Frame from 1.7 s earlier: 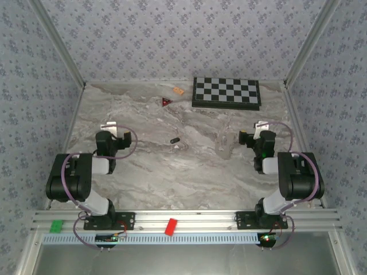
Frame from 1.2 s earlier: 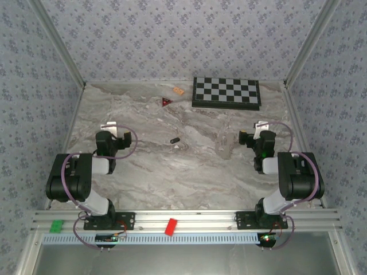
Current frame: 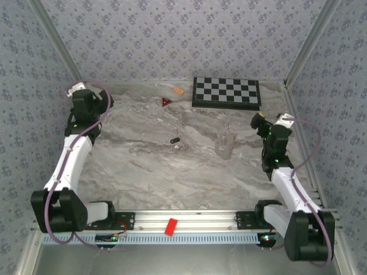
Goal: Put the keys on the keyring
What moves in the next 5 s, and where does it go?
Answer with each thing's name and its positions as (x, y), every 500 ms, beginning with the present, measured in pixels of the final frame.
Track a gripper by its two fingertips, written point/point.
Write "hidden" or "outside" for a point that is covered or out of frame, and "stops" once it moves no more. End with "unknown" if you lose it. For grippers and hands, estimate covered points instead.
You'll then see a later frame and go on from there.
flat metal keyring plate: (225, 144) (225, 144) (225, 144) (225, 144) (225, 144) (225, 144) (224, 144) (224, 144) (223, 145) (222, 148) (218, 149)
robot's left gripper: (84, 107)/(103, 95) (121, 130)/(139, 122) (148, 136)/(167, 136) (154, 135)/(174, 139) (155, 136)/(175, 140) (155, 136)/(175, 140) (154, 136)/(174, 140) (154, 136)/(174, 140) stops
robot's right gripper: (261, 115)/(279, 124) (241, 120)/(258, 127) (226, 141)/(238, 143) (224, 155)/(233, 157) (224, 155)/(231, 157) (221, 154)/(227, 156) (219, 154)/(225, 156) (219, 157)/(226, 157) (221, 158)/(227, 157) (222, 159)/(224, 158) (219, 154)/(219, 154)

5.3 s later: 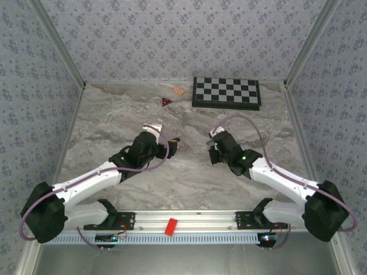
flat metal keyring plate: (214, 150) (200, 159) (186, 168) (173, 176) (170, 180) stops
robot's left gripper: (153, 136)/(173, 141) (160, 127)/(177, 133) (168, 126)/(178, 131) (165, 125)/(175, 129) (158, 133)/(170, 137) (155, 143)/(167, 144) (166, 169)/(175, 169) (176, 177)/(183, 178) (179, 179)/(184, 179) (183, 178)/(187, 178) (184, 179)/(188, 179)
robot's right gripper: (214, 148)/(214, 148) (203, 134)/(203, 134) (193, 124)/(193, 124) (194, 127)/(194, 127) (188, 158)/(192, 155) (189, 170)/(194, 166) (211, 148)/(221, 145) (217, 148)/(228, 145) stops

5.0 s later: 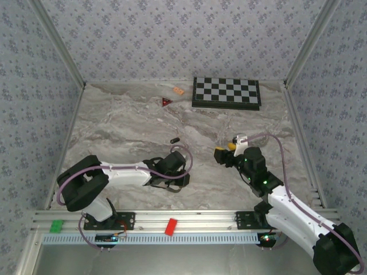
flat metal keyring plate: (173, 180) (175, 180) (179, 176) (184, 172) (188, 168) (184, 157) (189, 154) (189, 152) (188, 149) stops
robot's left gripper: (184, 179)/(188, 179) (187, 179)/(188, 179) (188, 174)/(188, 174) (189, 170)/(190, 170) (187, 157)/(188, 157) (188, 144)/(188, 144) (187, 142)/(187, 142) (186, 141)/(187, 142) (178, 133)/(184, 138) (177, 132)/(182, 136) (183, 132)/(186, 134)
robot's right gripper: (216, 148)/(228, 145) (216, 148)/(228, 145) (216, 148)/(227, 145) (205, 156)/(213, 152) (203, 150)/(209, 145) (198, 138)/(202, 134) (194, 138)/(195, 136) (190, 141)/(190, 141) (192, 139)/(192, 139) (193, 135)/(193, 135) (191, 134)/(191, 134)

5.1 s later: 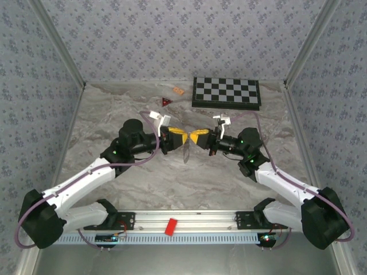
flat metal keyring plate: (186, 150) (188, 151) (187, 144) (186, 140) (185, 139) (183, 151) (183, 144) (185, 145) (185, 145) (185, 146) (183, 147)
robot's left gripper: (184, 132)/(187, 135) (188, 136)/(189, 136) (186, 131)/(186, 131) (183, 124)/(183, 124) (185, 124)/(185, 124) (182, 133)/(182, 133) (181, 132)/(181, 132) (183, 133)/(183, 134) (184, 135)/(184, 135) (183, 133)/(184, 135) (177, 133)/(180, 137)
robot's right gripper: (191, 135)/(191, 135) (191, 135)/(191, 135) (204, 131)/(206, 128) (205, 132)/(207, 130) (203, 134)/(205, 132) (193, 140)/(195, 137) (190, 137)/(192, 134) (187, 134)/(188, 132) (186, 135)/(187, 133) stops

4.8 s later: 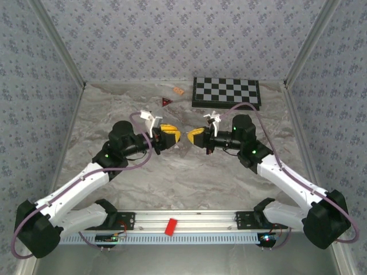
flat metal keyring plate: (184, 146) (181, 150) (183, 158) (190, 156) (191, 150) (192, 144) (193, 139) (193, 138) (193, 137) (193, 138) (192, 144)
robot's left gripper: (176, 129)/(180, 132) (177, 137)/(180, 141) (182, 140)/(184, 143) (184, 142)/(185, 144) (186, 140)/(186, 140) (190, 133)/(190, 133) (190, 124)/(190, 125) (191, 124)/(191, 124) (191, 122)/(191, 122) (190, 121)/(192, 124) (183, 127)/(186, 130)
robot's right gripper: (188, 135)/(188, 135) (187, 141)/(187, 141) (187, 145)/(187, 145) (188, 144)/(188, 144) (188, 145)/(190, 141) (196, 135)/(198, 132) (196, 127)/(197, 124) (193, 124)/(194, 122) (194, 122)/(194, 122) (194, 122)/(194, 122) (192, 130)/(192, 130)

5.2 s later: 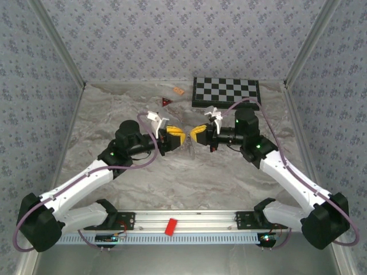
flat metal keyring plate: (192, 147) (188, 157) (185, 157) (186, 158) (188, 152) (190, 146) (193, 144) (191, 145) (188, 145) (187, 148) (186, 152)
robot's left gripper: (182, 131)/(185, 135) (182, 140)/(185, 144) (184, 144)/(186, 147) (186, 147)/(187, 147) (186, 139)/(186, 139) (188, 133)/(188, 133) (189, 132)/(189, 132) (188, 131)/(188, 132) (188, 132)/(188, 132) (185, 132)/(187, 135) (181, 139)/(183, 142)
robot's right gripper: (191, 134)/(191, 134) (189, 145)/(189, 145) (188, 147)/(188, 147) (189, 148)/(189, 148) (196, 141)/(199, 135) (196, 130)/(198, 126) (192, 131)/(194, 127) (194, 130)/(195, 126) (191, 132)/(191, 131) (189, 134)/(189, 134) (188, 140)/(188, 140)

